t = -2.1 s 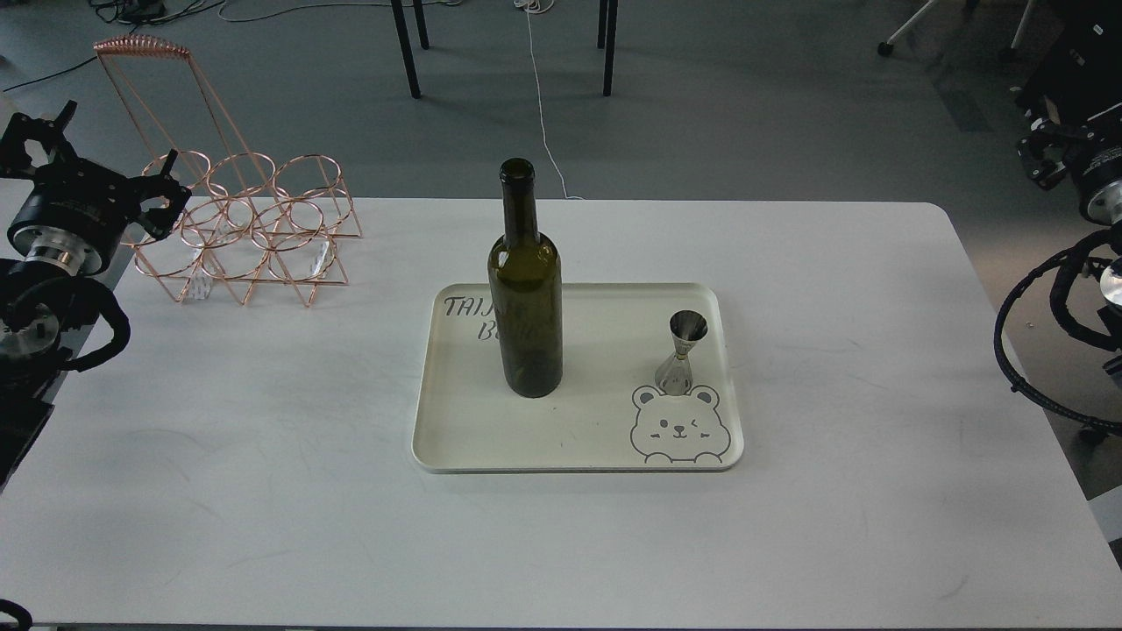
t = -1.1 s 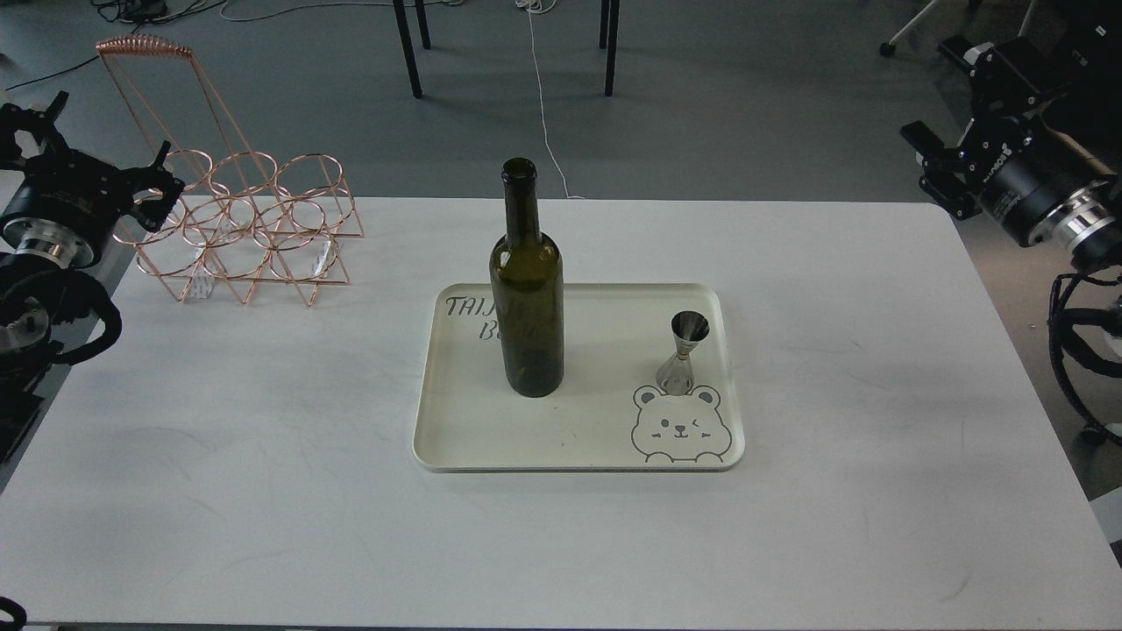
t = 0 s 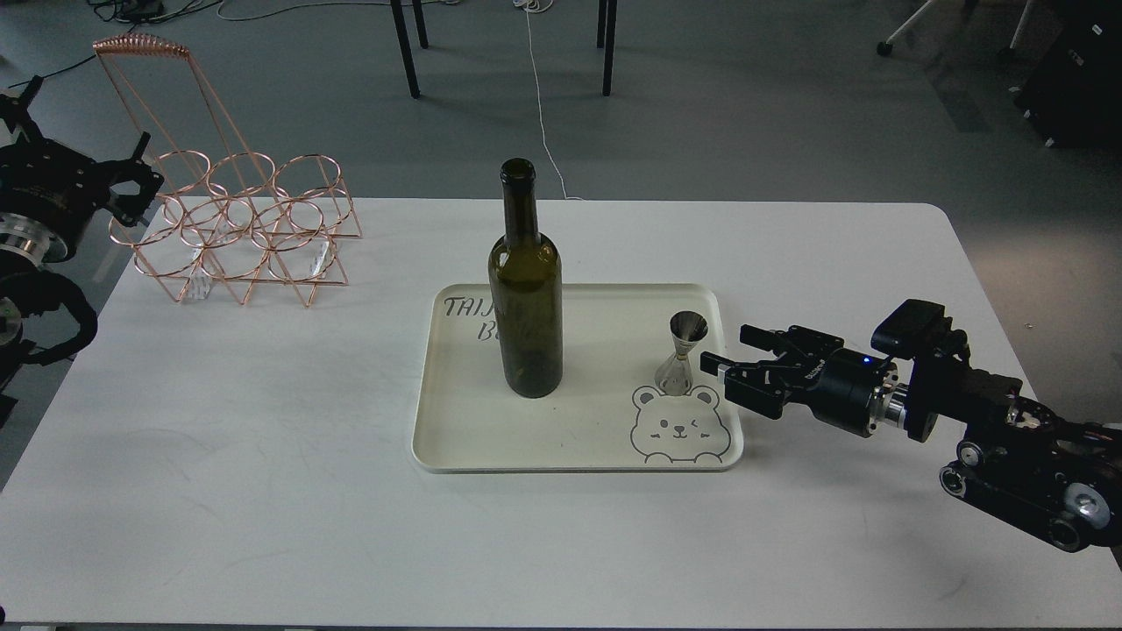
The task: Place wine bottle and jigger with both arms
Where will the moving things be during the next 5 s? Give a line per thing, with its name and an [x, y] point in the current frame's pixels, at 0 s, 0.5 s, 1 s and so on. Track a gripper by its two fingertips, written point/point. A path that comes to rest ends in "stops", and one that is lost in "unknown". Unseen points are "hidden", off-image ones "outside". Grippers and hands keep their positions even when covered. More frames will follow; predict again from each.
steel jigger: [680, 354] [681, 351] [706, 328] [844, 297] [884, 342] [878, 359] stops
robot's left gripper: [36, 84]/[135, 130] [16, 79]/[118, 126] [2, 73]/[106, 121] outside/[89, 114] outside/[90, 107] outside/[90, 106] outside/[34, 85] outside/[119, 69] [364, 136]/[311, 142] [493, 230]/[438, 191] [546, 233]/[490, 191]
robot's right gripper: [696, 361]/[728, 339] [652, 360]/[663, 351] [674, 323]/[677, 320] [827, 295]/[831, 292] [858, 339]/[870, 333] [840, 362]/[876, 343] [947, 323]/[1007, 305] [1036, 48]/[1076, 83] outside/[1033, 53] outside/[1045, 36] outside/[1038, 33]

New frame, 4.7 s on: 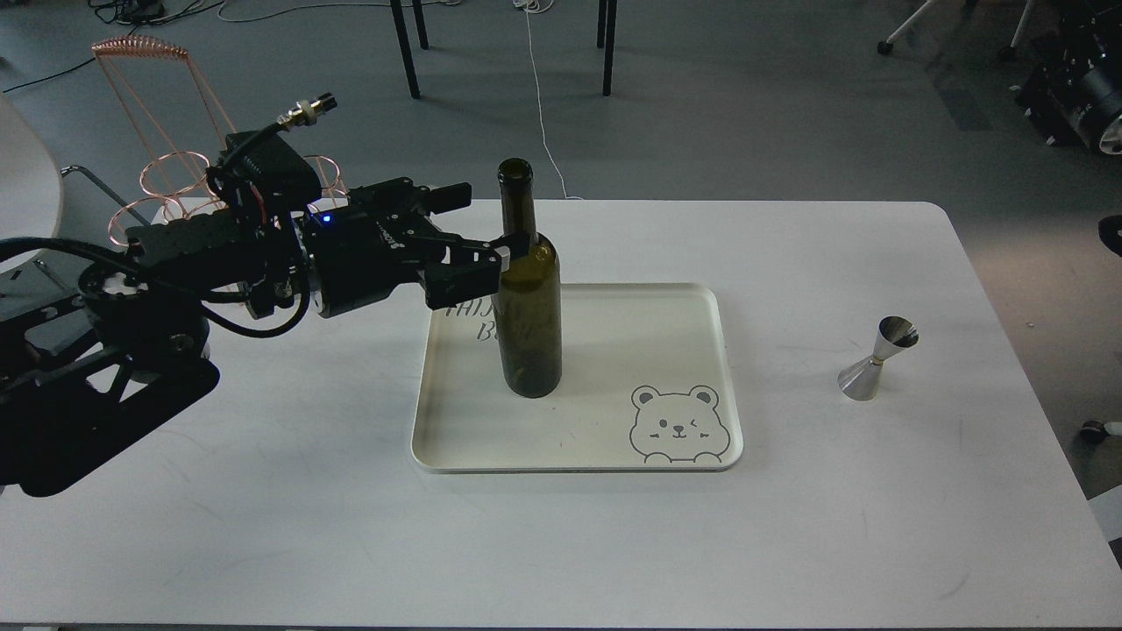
dark green wine bottle: [526, 291] [526, 291] [506, 237] [385, 152] [259, 112] [240, 122] [261, 153] [273, 182] [274, 192] stops
robot's left gripper: [530, 236]/[475, 193] [553, 216]/[521, 195] [523, 179]/[518, 176] [381, 20]/[375, 18] outside outside [239, 37]/[229, 35] [265, 83]/[230, 77] [257, 45]/[187, 44] outside/[35, 42] outside/[41, 89]
robot's right gripper: outside/[1038, 35] outside/[1038, 33] outside/[1041, 33] outside/[1044, 24] outside/[1041, 18] outside/[1043, 18] outside/[1041, 19] outside/[1041, 22] outside/[1041, 20] outside/[1098, 6] outside/[1092, 89]

